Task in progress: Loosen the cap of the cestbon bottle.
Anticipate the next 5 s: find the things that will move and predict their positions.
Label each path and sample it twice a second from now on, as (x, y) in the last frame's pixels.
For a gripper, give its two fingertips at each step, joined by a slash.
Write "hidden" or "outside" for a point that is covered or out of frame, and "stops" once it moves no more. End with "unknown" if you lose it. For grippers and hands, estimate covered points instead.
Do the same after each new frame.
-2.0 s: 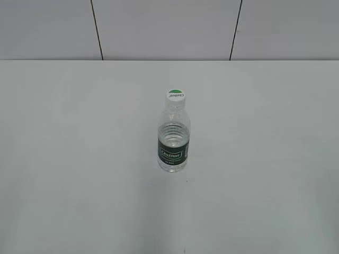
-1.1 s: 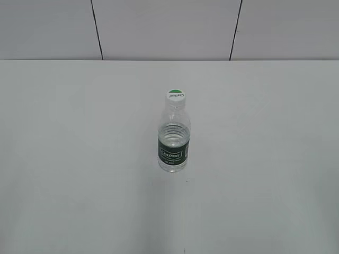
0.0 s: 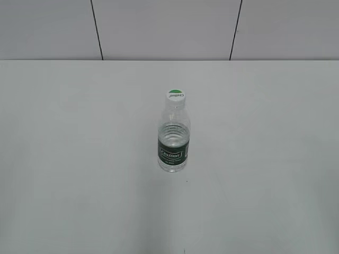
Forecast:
robot's left gripper: outside outside outside outside outside (42, 104)/(58, 111) (83, 120)/(91, 133) (118, 117)/(126, 134) (143, 129)/(148, 148) (172, 138)/(176, 159) (180, 136)/(186, 156)

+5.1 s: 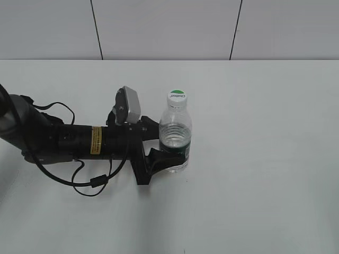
robot's right gripper: outside outside outside outside (297, 60)/(321, 61) (187, 80)/(209, 74) (172, 93)/(194, 86) (166, 100)/(186, 93) (169, 105)/(190, 96) (171, 105)/(186, 98) (182, 108)/(178, 93)

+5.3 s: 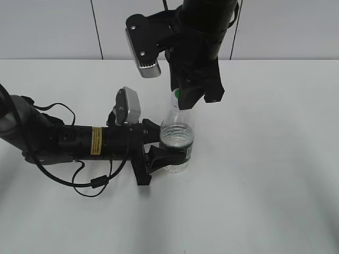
white and green bottle cap: (181, 97) (181, 95) (178, 95) (178, 82) (182, 76) (189, 68) (253, 69) (295, 102) (281, 126) (256, 145) (251, 149)
robot's left gripper: (182, 141)/(186, 155) (182, 140)/(186, 154) (182, 141)/(186, 155) (182, 141)/(186, 155) (182, 141)/(186, 156) (182, 141)/(186, 156) (182, 141)/(186, 156) (182, 141)/(186, 156) (182, 141)/(186, 156) (181, 139)/(186, 153) (178, 129)/(185, 141)
robot's right gripper: (187, 105)/(179, 91) (187, 103)/(178, 90) (183, 103)/(169, 92) (185, 91)/(171, 78) (174, 83)/(184, 72) (176, 77)/(193, 72) (237, 66)/(254, 63) (302, 110)/(320, 108) (268, 130)/(282, 129) (243, 149)/(256, 147) (240, 153)/(259, 150)

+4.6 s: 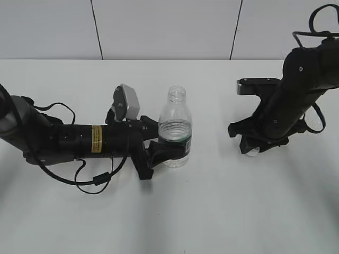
robot's left gripper: (180, 135)/(186, 148) (178, 129)/(185, 142) (181, 137)/(186, 154) (160, 143)/(162, 165) (126, 114)/(129, 137) (82, 79)/(99, 93) outside/(26, 73) outside/(16, 109) outside outside outside
robot's right gripper: (243, 152)/(256, 150) (237, 154)/(261, 149) (237, 156)/(263, 150) (241, 143)/(267, 138) (246, 112)/(275, 107) (266, 91)/(296, 82) (306, 78)/outside (335, 84)/outside outside outside outside

